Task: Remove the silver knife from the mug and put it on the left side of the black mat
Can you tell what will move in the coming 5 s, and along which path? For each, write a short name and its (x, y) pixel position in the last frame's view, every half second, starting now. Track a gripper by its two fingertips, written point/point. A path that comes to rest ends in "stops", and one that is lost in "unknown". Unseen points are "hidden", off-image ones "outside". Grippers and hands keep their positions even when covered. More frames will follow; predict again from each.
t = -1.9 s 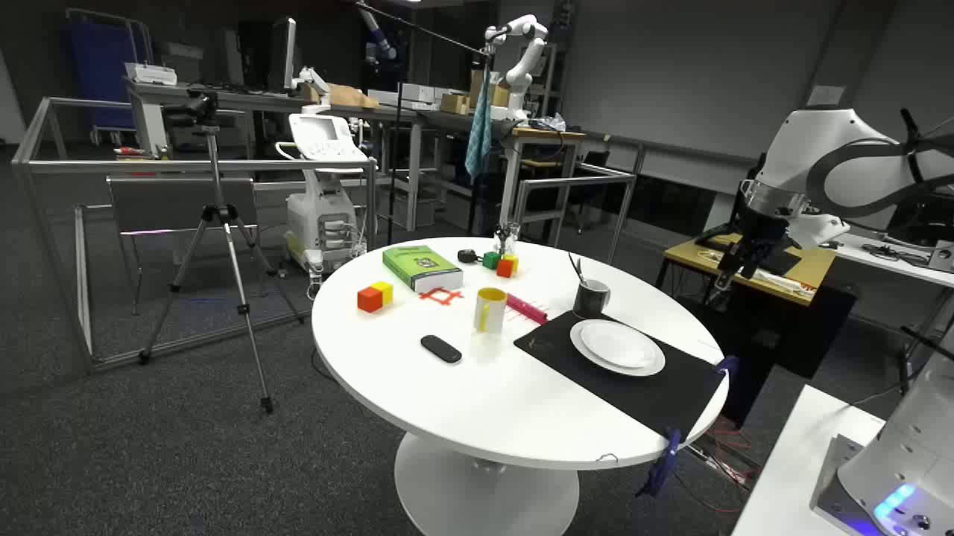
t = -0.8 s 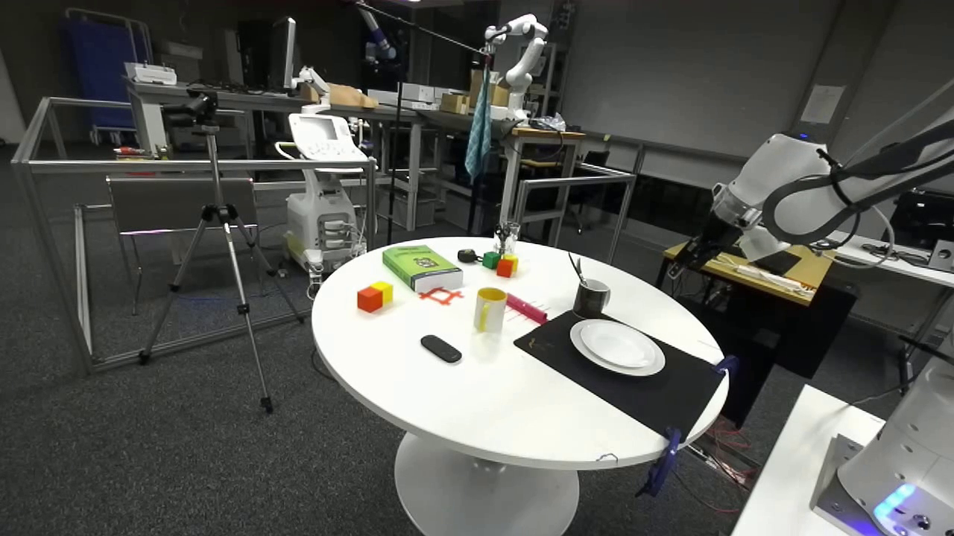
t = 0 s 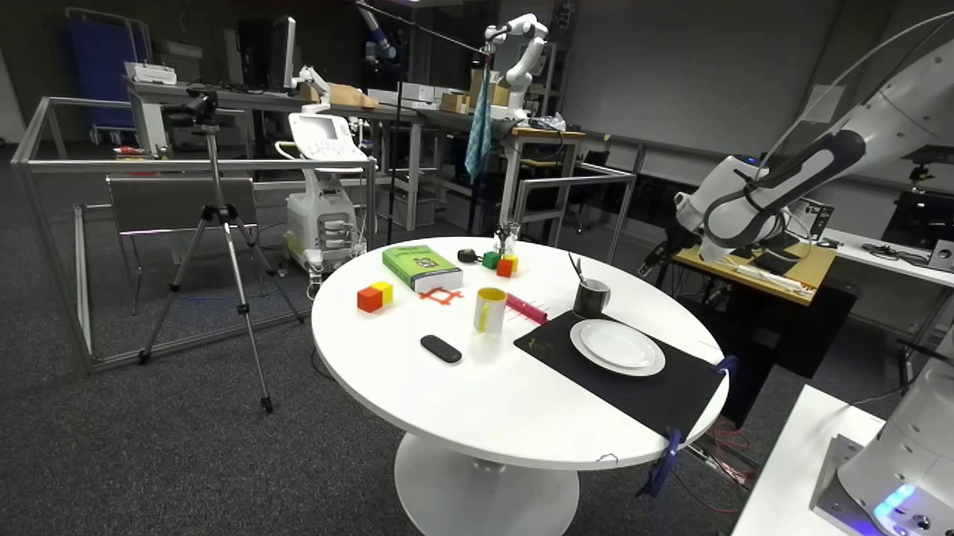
gripper: (658, 264)/(642, 274) (649, 264)/(632, 273) (646, 258)/(628, 267) (629, 262)/(612, 272) (606, 265)/(589, 274) (600, 268)/(583, 276) (591, 271)/(575, 277) (586, 274)/(572, 280) (582, 276)/(568, 282) (577, 275)/(564, 282) (571, 276)/(560, 284)

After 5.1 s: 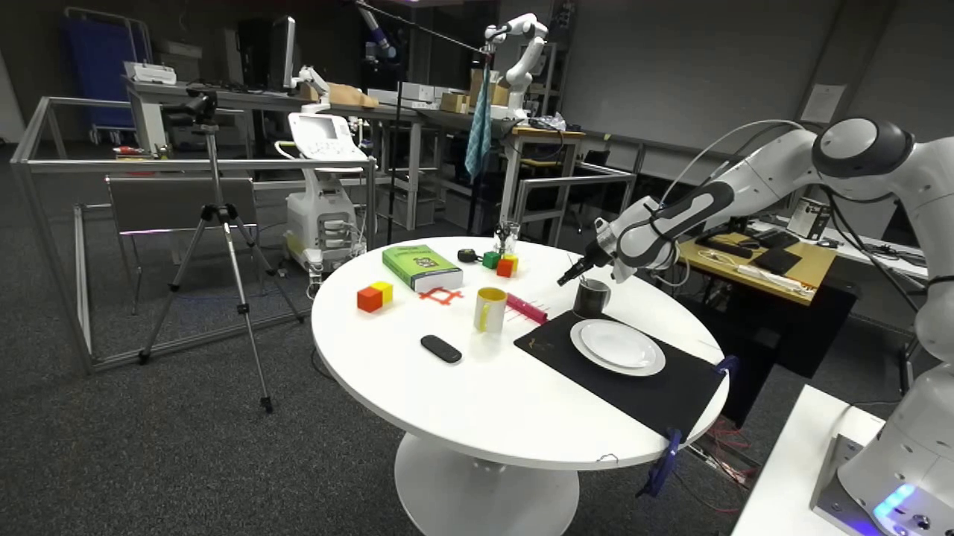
gripper: (570, 277)/(559, 284) (571, 276)/(561, 283) (574, 272)/(563, 280) (575, 270)/(565, 278) (583, 271)/(573, 279) (588, 267)/(578, 275) (590, 271)/(579, 278) (585, 269)/(576, 275) (586, 275)/(578, 281) stops

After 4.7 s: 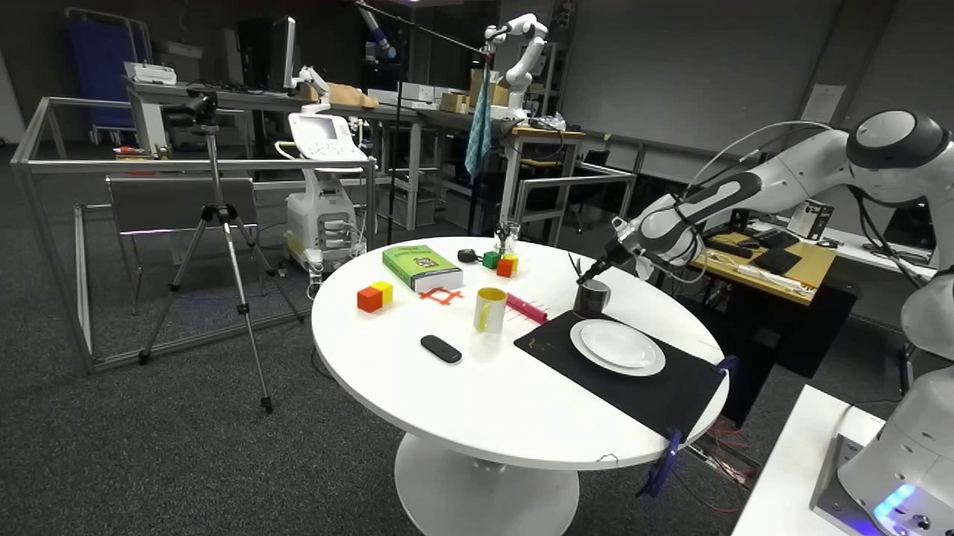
silver knife: (583, 281) (583, 281) (582, 281) (582, 281) (583, 281) (583, 282) (583, 282) (585, 280) (585, 275) (588, 258) (594, 240)
gripper: (586, 278)/(578, 284) (584, 276)/(576, 283) (581, 274)/(573, 280) (578, 276)/(570, 282) (579, 277)/(571, 284) (576, 278)/(570, 283) (573, 282)/(572, 283) (573, 280)/(573, 280) (574, 275)/(573, 275) (576, 254)/(576, 254) (579, 237)/(579, 238)

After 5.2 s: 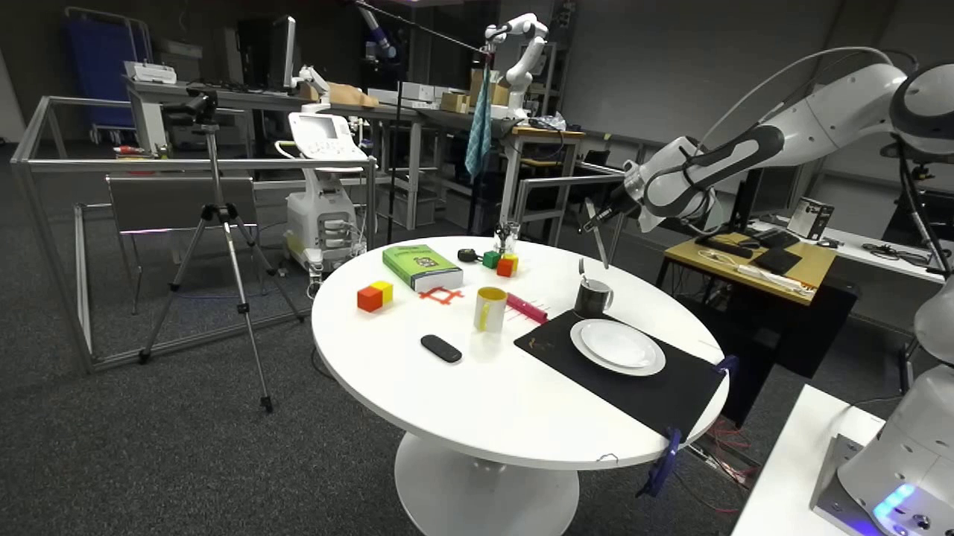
silver knife: (598, 234) (607, 228) (616, 223) (603, 236) (580, 261) (574, 280) (573, 295) (573, 309) (573, 321) (577, 327) (581, 334)
gripper: (585, 229)/(585, 230) (607, 215)/(606, 215) (607, 217)/(607, 217) (592, 231)/(592, 232) (566, 251)/(565, 251) (558, 273)/(558, 273) (559, 279)/(558, 279) (554, 308)/(553, 308) (559, 320)/(559, 320) (564, 326)/(563, 326) (565, 330)/(565, 330)

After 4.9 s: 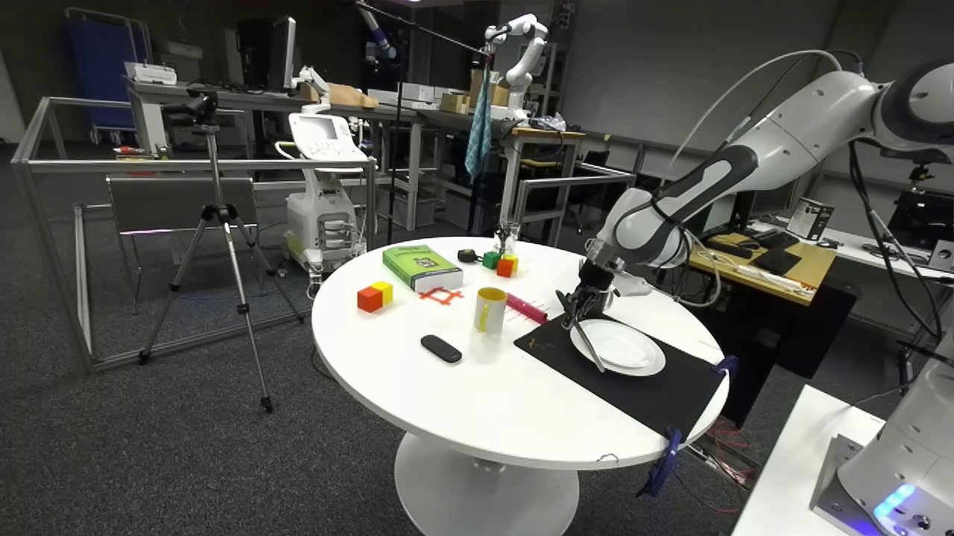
silver knife: (580, 331) (584, 344) (589, 353) (589, 360) (589, 365) (588, 369) stops
gripper: (565, 327)/(565, 327) (567, 344)/(566, 344) (575, 350)/(574, 350) (576, 359)/(575, 359) (575, 367)/(574, 367) (574, 365)/(573, 366) (578, 363)/(568, 368) (583, 361)/(565, 370) (582, 361)/(564, 370) (577, 359)/(559, 367) (573, 359)/(555, 368)

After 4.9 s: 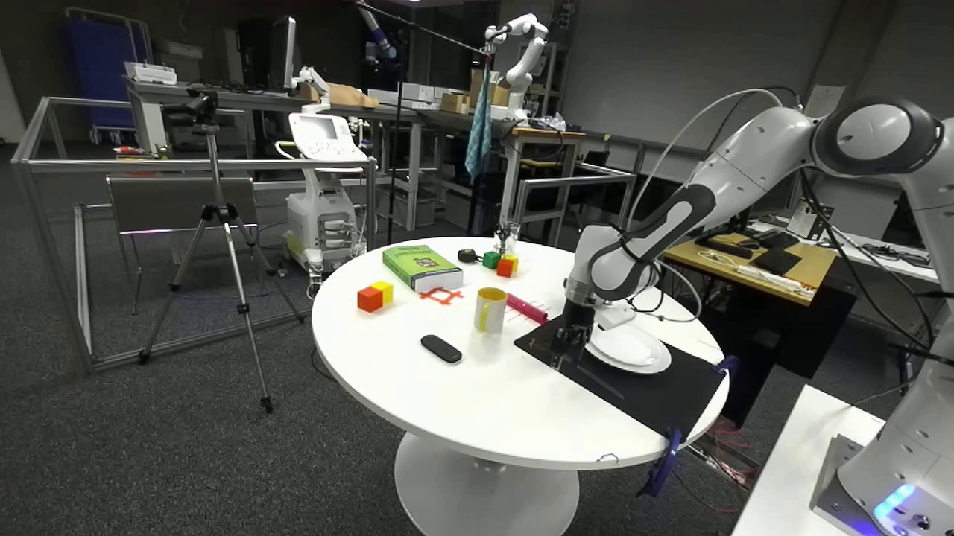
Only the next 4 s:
gripper: (574, 359)/(556, 368) (573, 361)/(555, 370) (573, 361)/(556, 371) (573, 360)/(557, 372) (572, 361)/(555, 373) (568, 361)/(552, 372) (573, 358)/(557, 370) (570, 337)/(555, 350) (579, 307)/(565, 320)

